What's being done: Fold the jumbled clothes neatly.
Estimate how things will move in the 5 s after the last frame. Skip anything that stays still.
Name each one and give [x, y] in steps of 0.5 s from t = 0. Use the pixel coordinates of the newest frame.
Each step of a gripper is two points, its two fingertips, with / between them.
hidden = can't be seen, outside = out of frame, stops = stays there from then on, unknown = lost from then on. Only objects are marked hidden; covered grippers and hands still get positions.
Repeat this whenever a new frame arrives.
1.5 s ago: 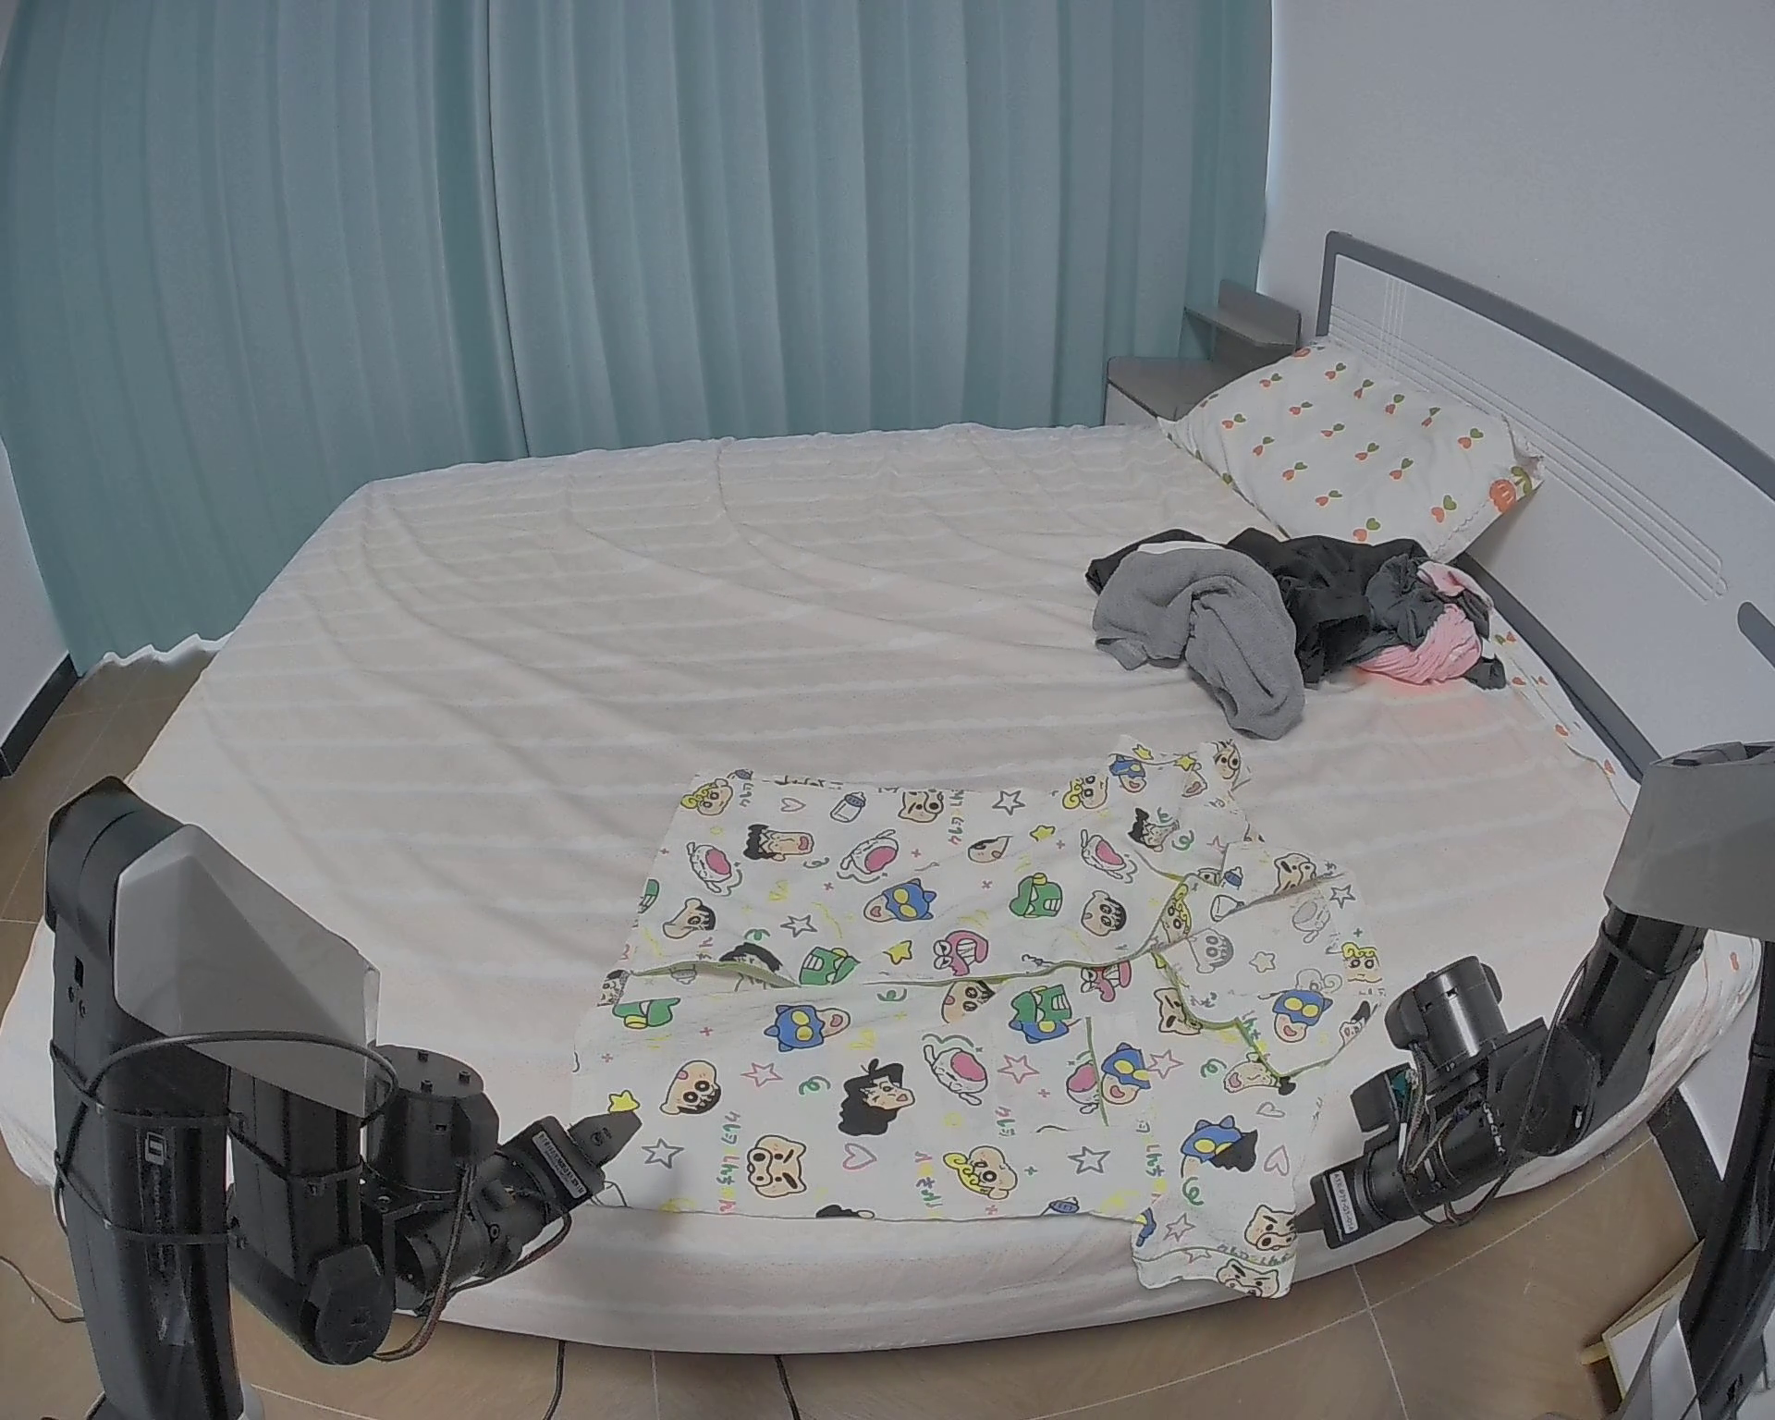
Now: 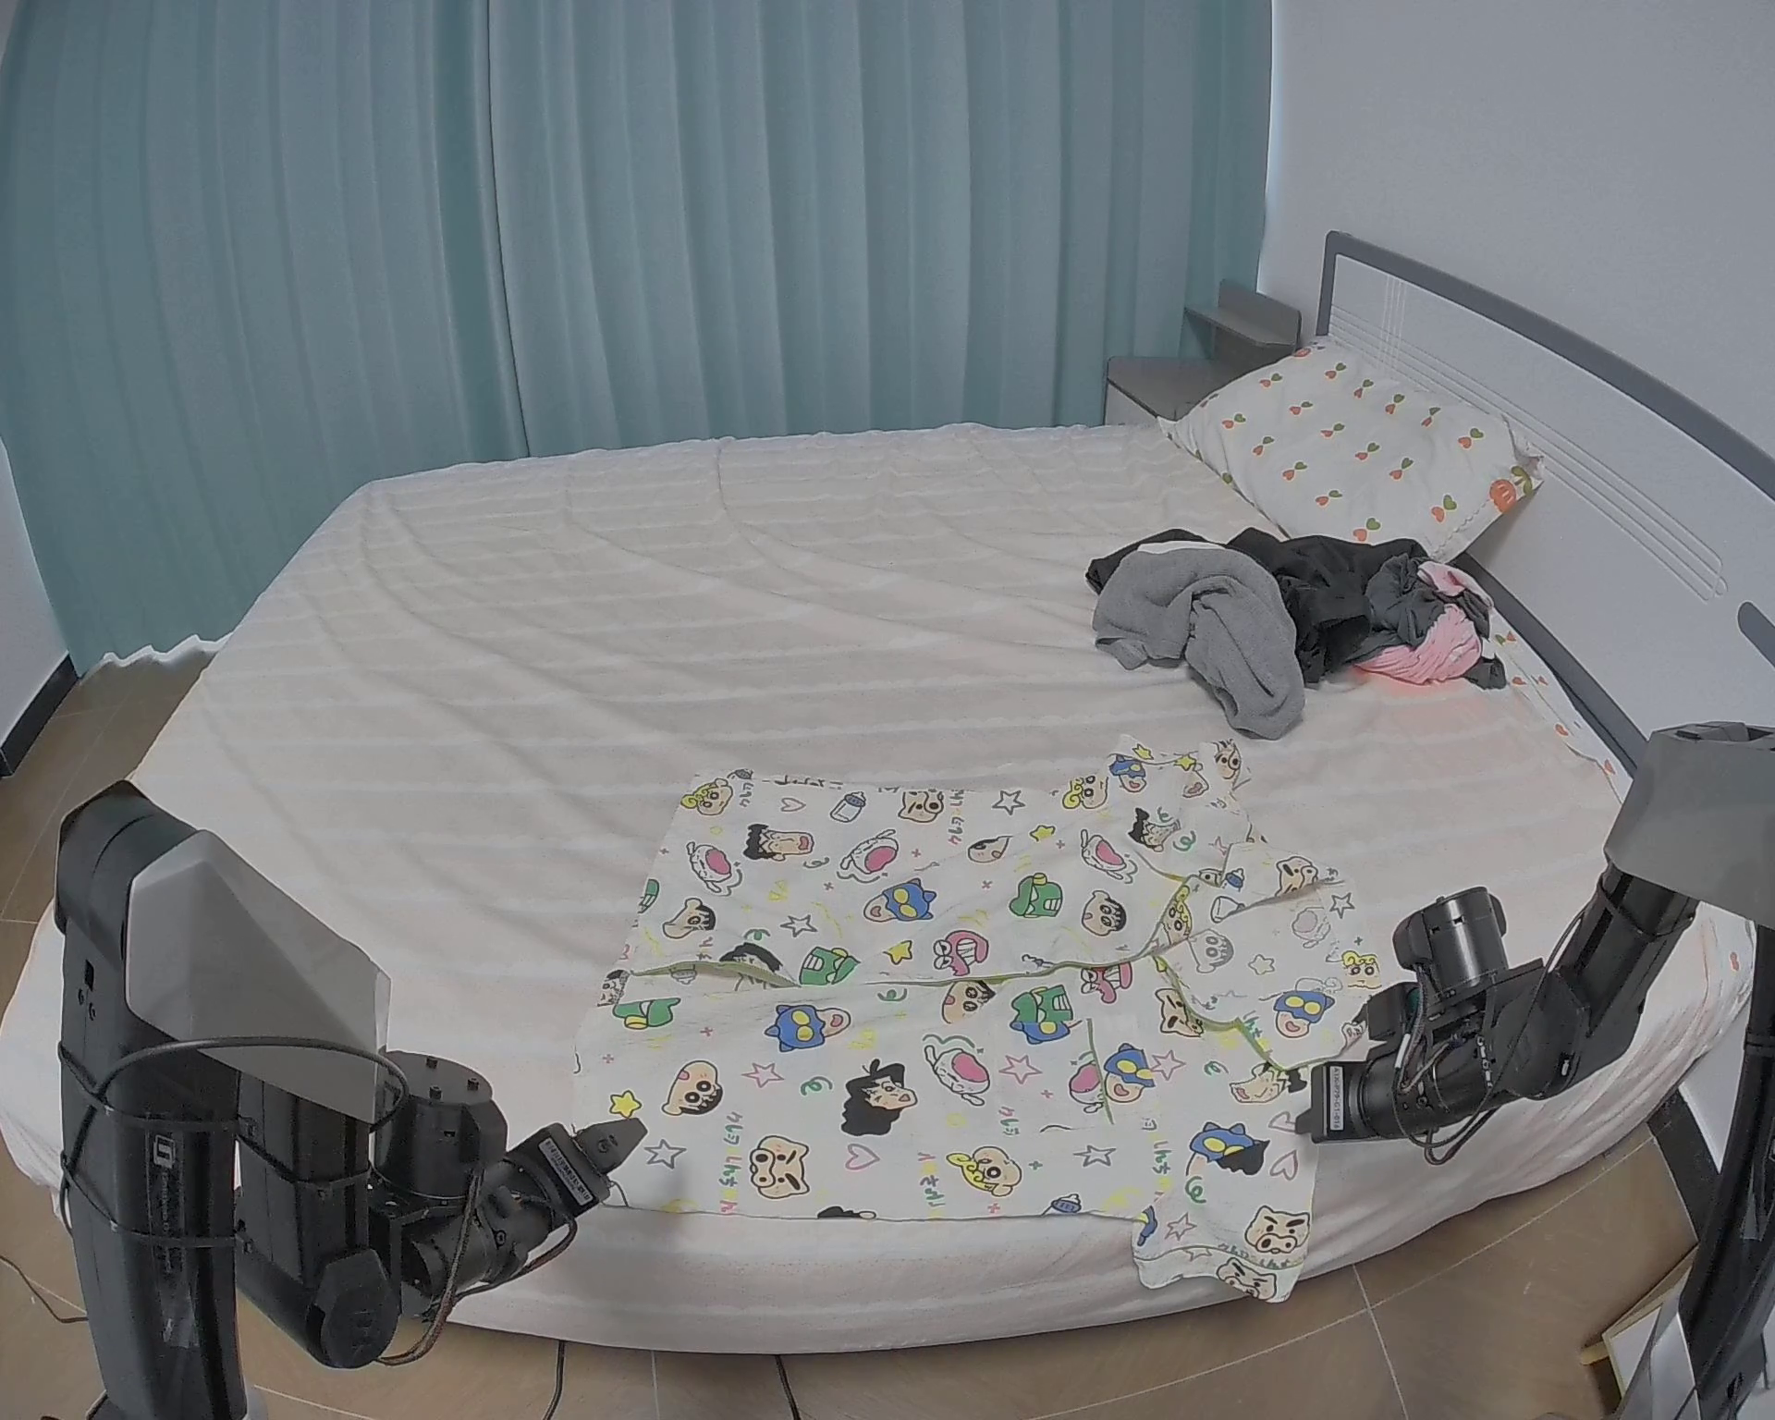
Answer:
white cartoon-print pajama shirt: [982, 1007] [983, 1008] [984, 1009] [985, 1012] [985, 1062] [978, 1099] [927, 1104] [890, 1125] [887, 1143] [887, 1156] [885, 1174]
robot's right gripper: [1304, 1130]/[1309, 1130] [1320, 1128]/[1326, 1127] [1275, 1096]/[1376, 1090] [1268, 1049]/[1366, 1056] [1262, 1060]/[1361, 1066] [1258, 1064]/[1357, 1070] [1256, 1048]/[1354, 1055] [1252, 1036]/[1350, 1043] [1236, 895]/[1330, 929] [1202, 790]/[1286, 842] [1150, 819]/[1231, 866]

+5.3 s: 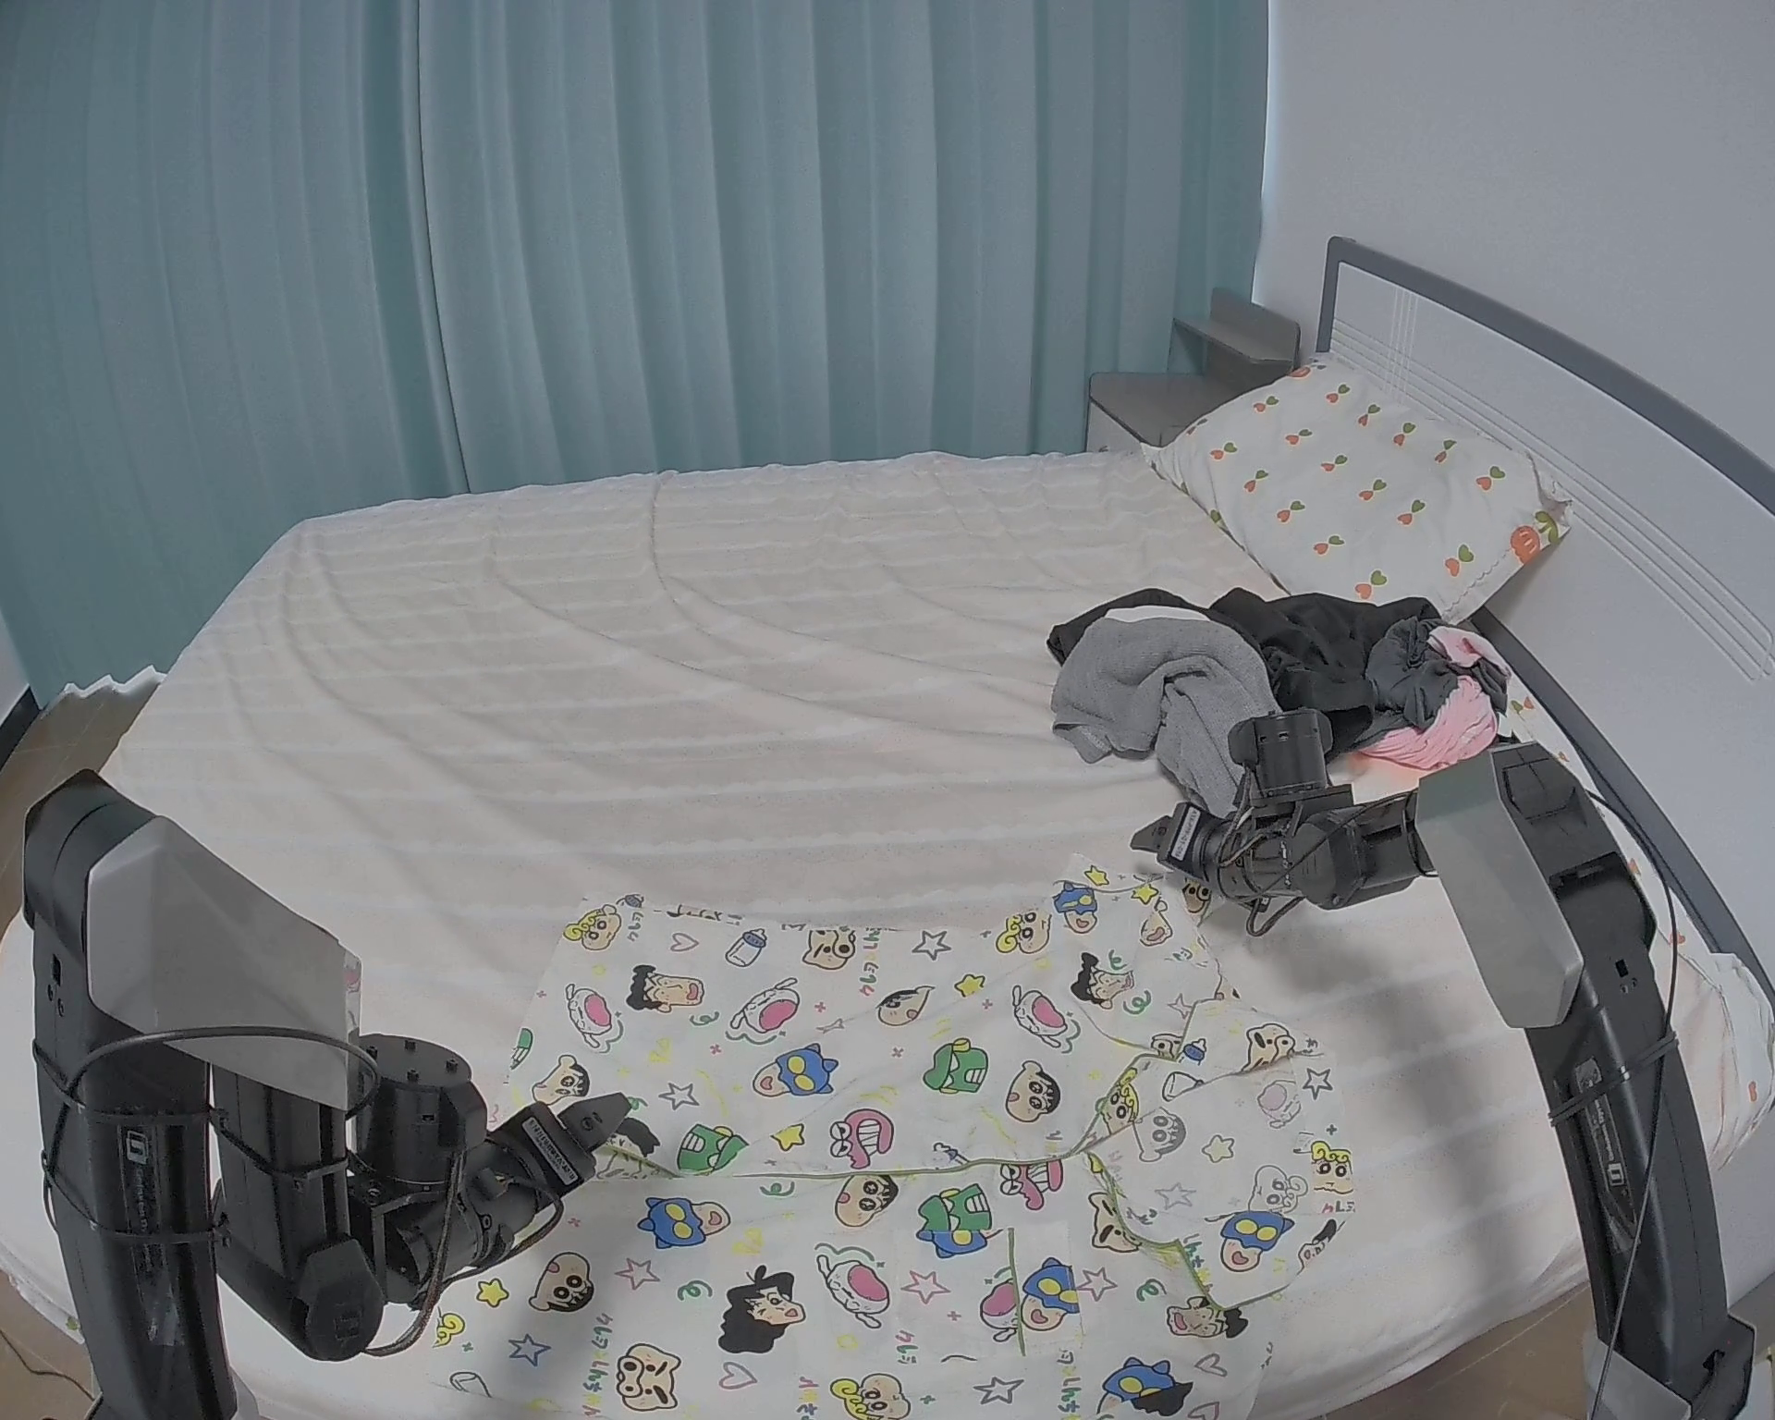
white cartoon-print pajama shirt: [885, 1184] [885, 1184] [890, 1176] [887, 1179] [886, 1159] [885, 1089] [885, 1025] stops
robot's left gripper: [527, 1169]/[619, 1106] [527, 1171]/[619, 1108] [527, 1171]/[619, 1108] [527, 1171]/[619, 1108] [529, 1173]/[622, 1111] [514, 1174]/[610, 1116] [452, 1184]/[553, 1138] [450, 1211]/[552, 1178] [472, 1180]/[572, 1145] [513, 1170]/[518, 1168] [505, 1172]/[510, 1169]
robot's right gripper: [1145, 854]/[1196, 881] [1162, 846]/[1166, 849] [1167, 790]/[1171, 792] [1147, 788]/[1225, 831] [1198, 885]/[1282, 925] [1257, 974]/[1339, 1010] [1281, 1081]/[1359, 1118] [1281, 1089]/[1358, 1127] [1279, 1090]/[1356, 1128] [1251, 1134]/[1332, 1164] [1209, 1186]/[1302, 1160]

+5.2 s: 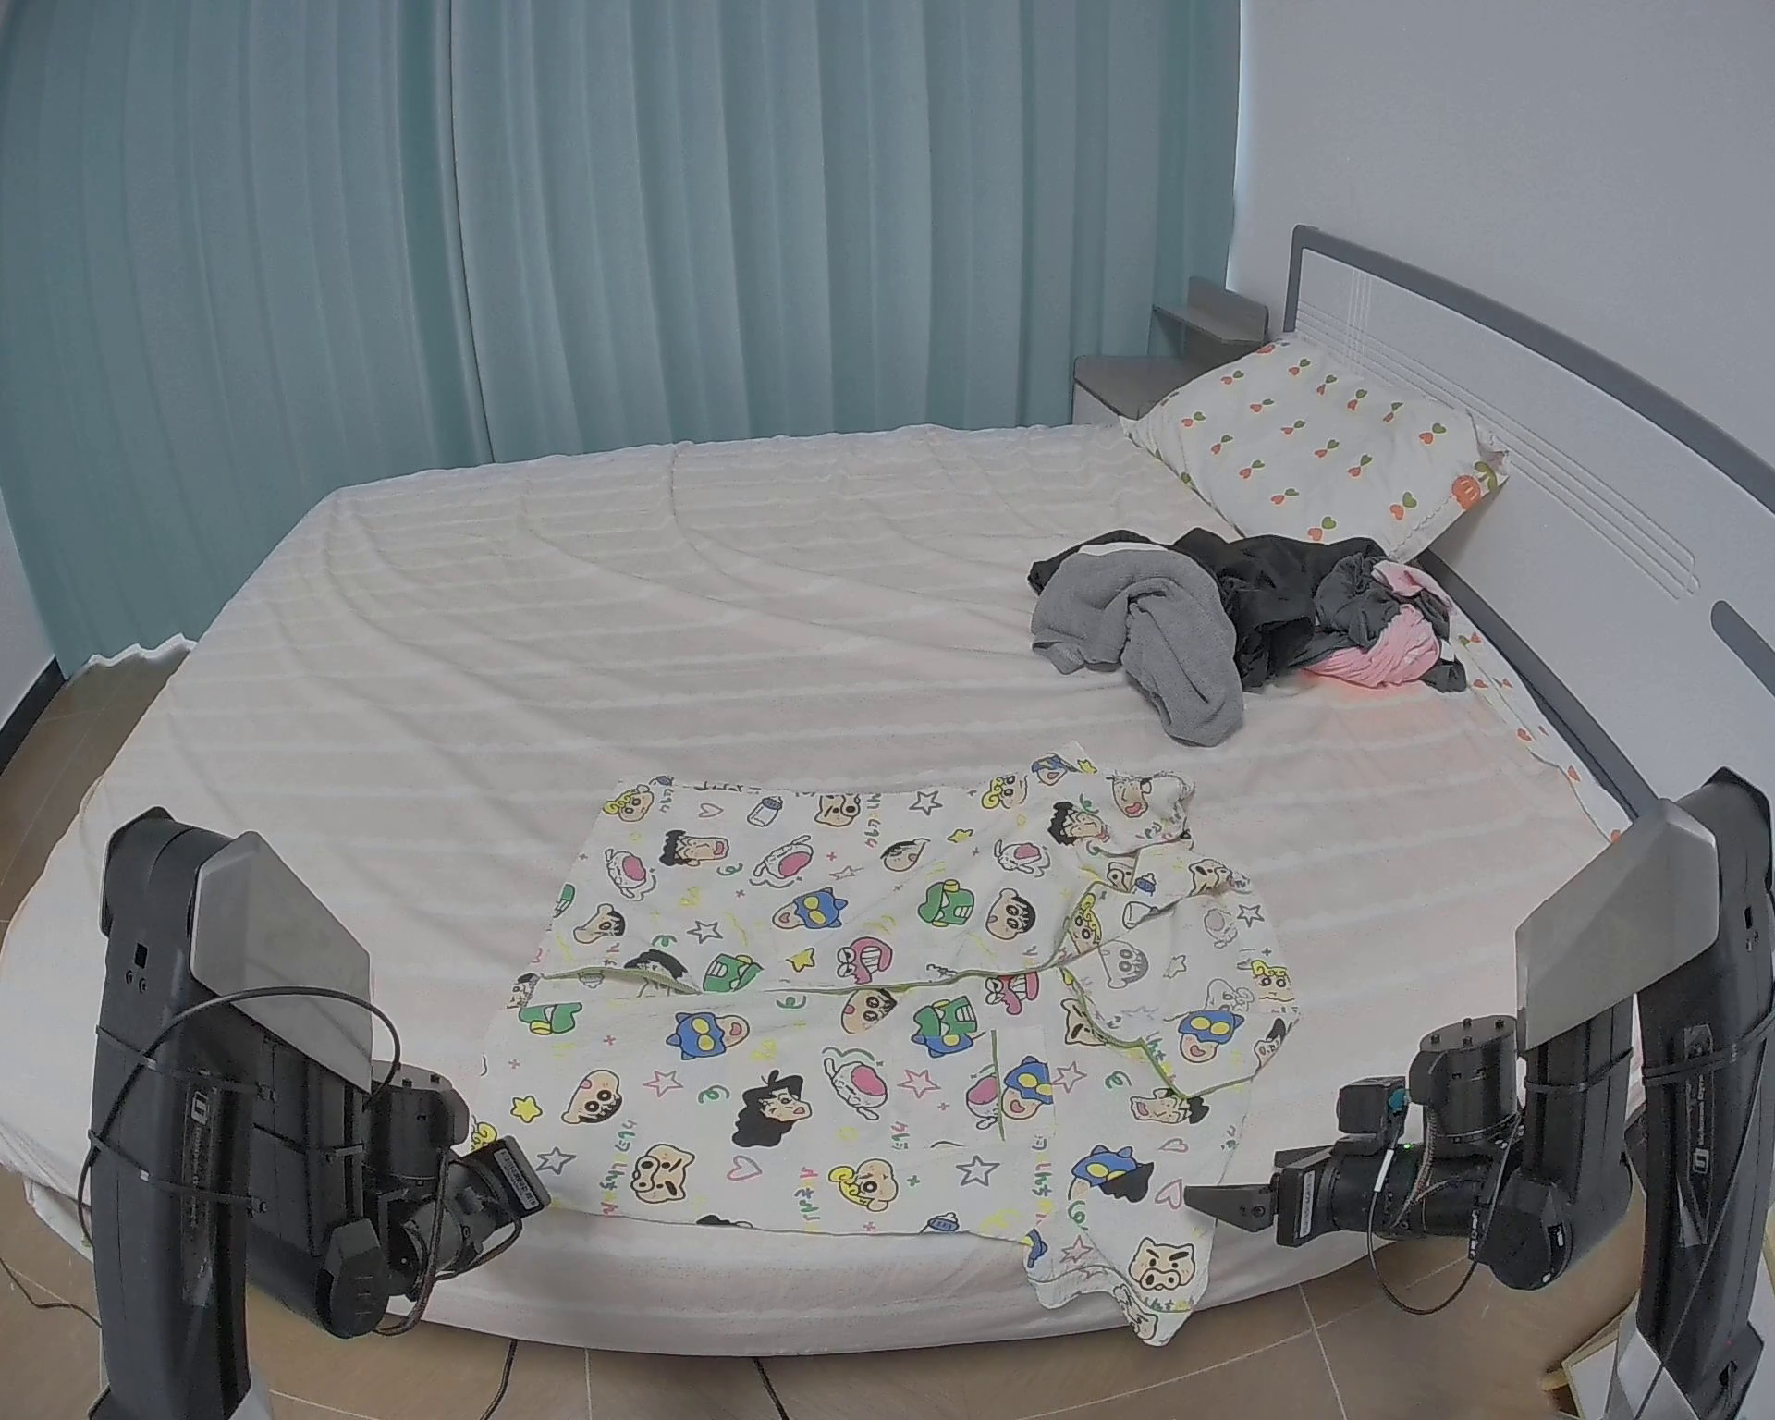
white cartoon-print pajama shirt: [885, 1012] [885, 1012] [885, 1012] [885, 1012] [885, 1010] [885, 1009] [885, 1009] [888, 1001] [892, 982] [893, 959] [893, 935]
robot's left gripper: [511, 1176]/[515, 1174] [513, 1181]/[518, 1179] [514, 1180]/[519, 1178] [513, 1180]/[518, 1178] [513, 1180]/[518, 1178] [508, 1190]/[512, 1187] [508, 1205]/[513, 1203] [519, 1126]/[524, 1123] [520, 1041]/[525, 1038] [533, 988]/[538, 984] [520, 945]/[524, 942]
robot's right gripper: [1188, 1189]/[1275, 1157] [1209, 1176]/[1284, 1137] [1176, 1215]/[1238, 1171] [1143, 1205]/[1206, 1168] [1149, 1174]/[1182, 1153] [1188, 1158]/[1191, 1156] [1203, 1178]/[1206, 1177] [1200, 1125]/[1203, 1123] [1201, 1057]/[1204, 1055] [1198, 976]/[1201, 975] [1201, 946]/[1203, 946]

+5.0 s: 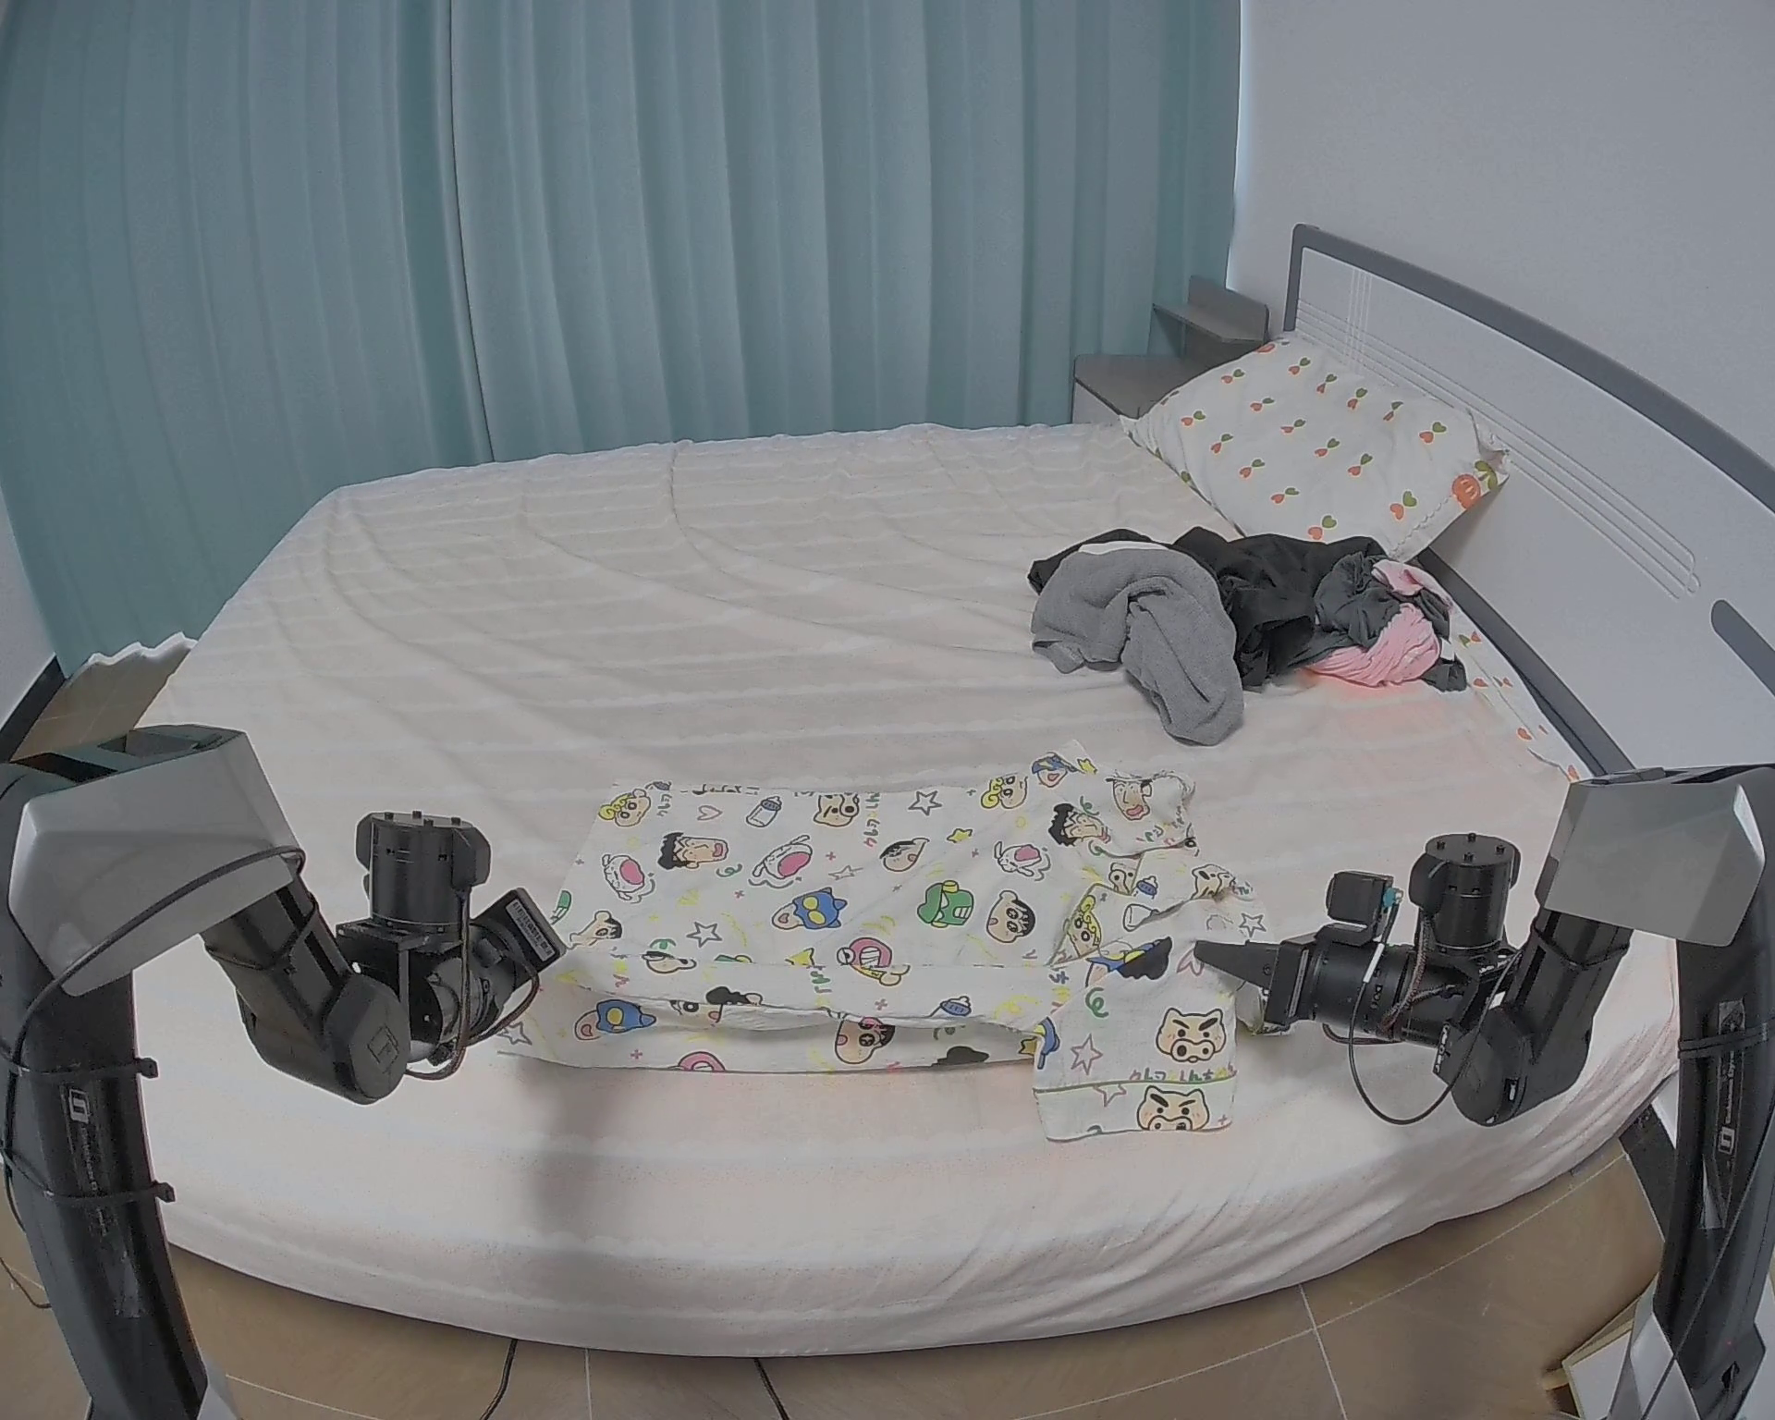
robot's left gripper: [520, 945]/[524, 942] [532, 984]/[537, 981] [527, 962]/[531, 958] [537, 906]/[540, 901] [553, 864]/[556, 859] [558, 890]/[593, 831] [527, 932]/[582, 837] [513, 1037]/[583, 943] [526, 1038]/[597, 945] [542, 1043]/[623, 964] [553, 1010]/[634, 937]
robot's right gripper: [1201, 946]/[1203, 946] [1206, 949]/[1208, 948] [1212, 923]/[1215, 923] [1208, 901]/[1210, 902] [1195, 873]/[1197, 874] [1173, 866]/[1196, 878] [1194, 815]/[1255, 859] [1225, 847]/[1284, 916] [1178, 889]/[1239, 960] [1171, 906]/[1234, 975] [1163, 920]/[1226, 987]

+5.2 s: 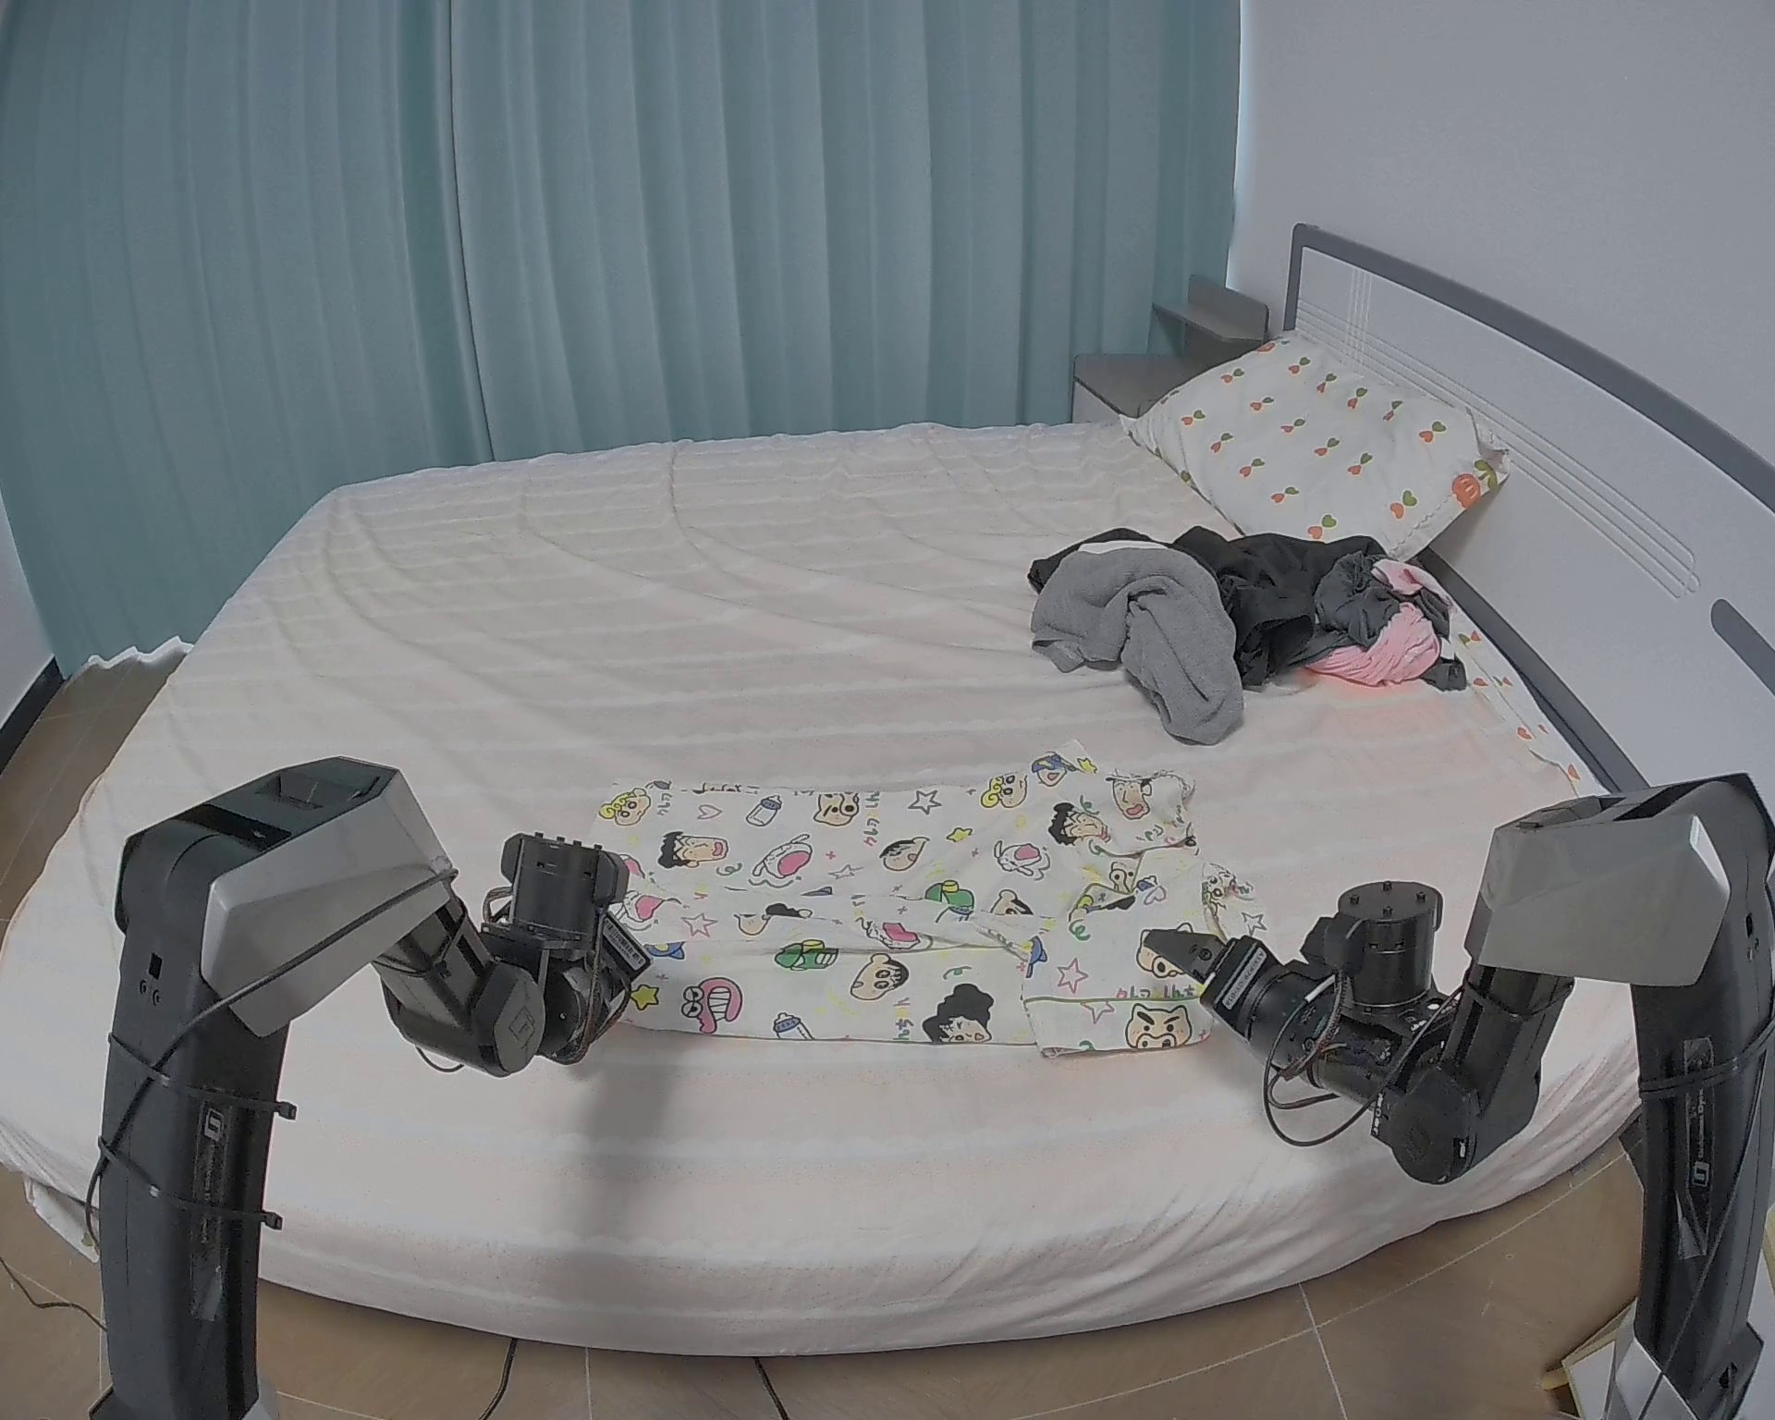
white cartoon-print pajama shirt: [885, 912] [883, 911] [882, 910] [882, 910] [882, 910] [883, 910] [885, 914] [885, 933] [885, 953] [885, 999] [887, 1025]
robot's left gripper: [574, 990]/[610, 958] [583, 946]/[587, 943] [581, 954]/[584, 951] [580, 956]/[584, 952] [581, 956]/[584, 952] [581, 956]/[584, 952] [579, 970]/[582, 966] [566, 989]/[569, 985] [548, 1046]/[552, 1043] [525, 1119]/[529, 1116] [477, 1178]/[567, 1108]
robot's right gripper: [1152, 943]/[1218, 1008] [1141, 981]/[1218, 1042] [1137, 960]/[1218, 1012] [1129, 960]/[1212, 1004] [1122, 943]/[1206, 986] [1142, 946]/[1181, 966] [1162, 951]/[1167, 953] [1182, 962]/[1187, 965] [1201, 995]/[1206, 998] [1199, 1066]/[1204, 1069] [1175, 1076]/[1266, 1120]

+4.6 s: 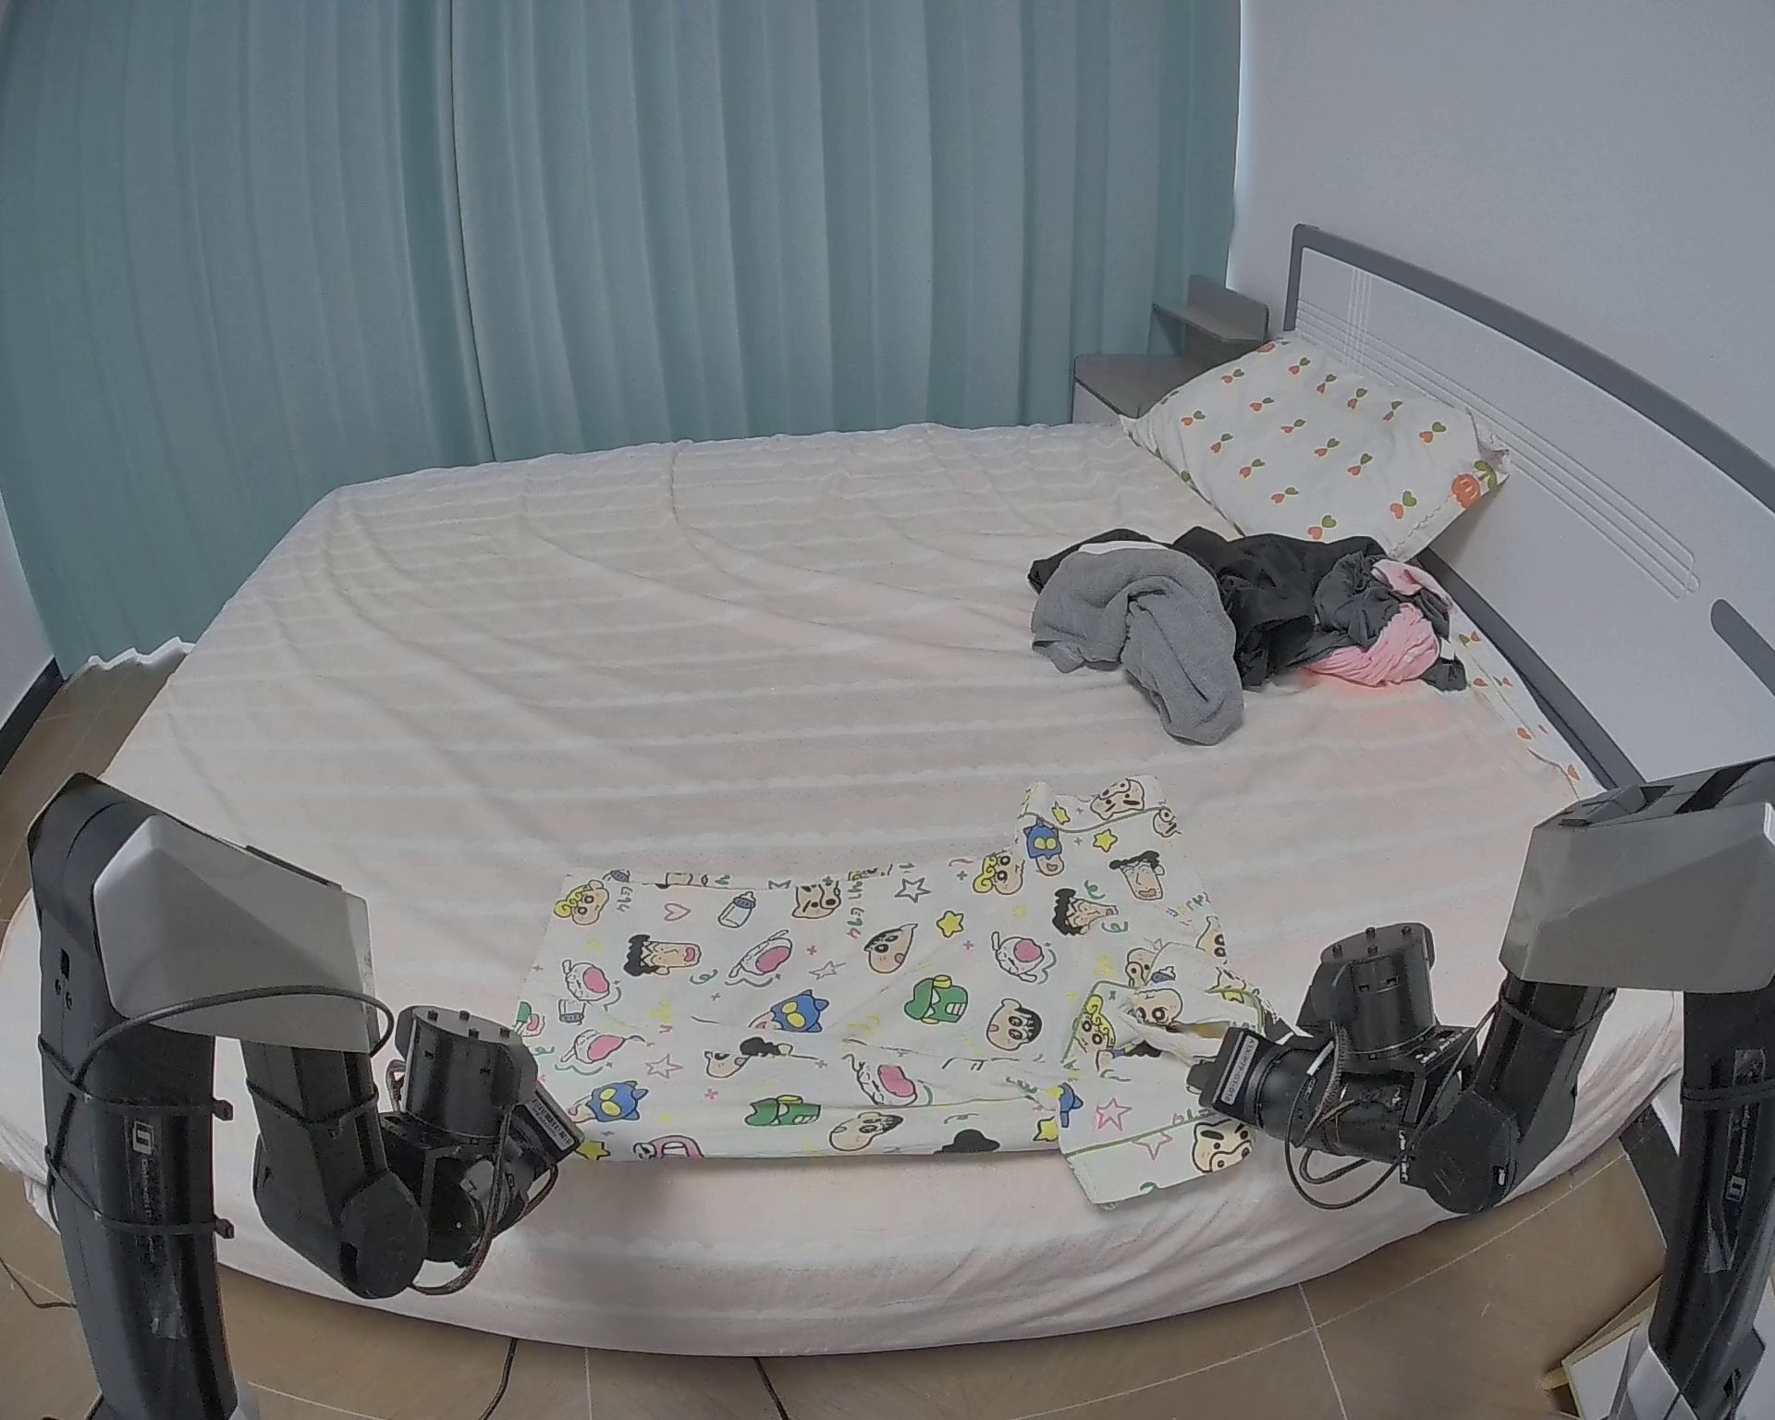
robot's left gripper: [522, 1132]/[529, 1127] [470, 1172]/[558, 1099] [495, 1128]/[553, 1031] [490, 1113]/[535, 1015] [495, 1148]/[543, 1052] stops
robot's right gripper: [1199, 1073]/[1204, 1075] [1196, 1065]/[1285, 1112] [1232, 967]/[1320, 1014] [1141, 1008]/[1242, 1039] [1110, 1025]/[1209, 1052] [1223, 1024]/[1228, 1025] [1281, 1046]/[1286, 1047] [1235, 1025]/[1318, 1053] [1224, 956]/[1309, 989] [1168, 1029]/[1248, 1042] [1154, 1052]/[1236, 1050]

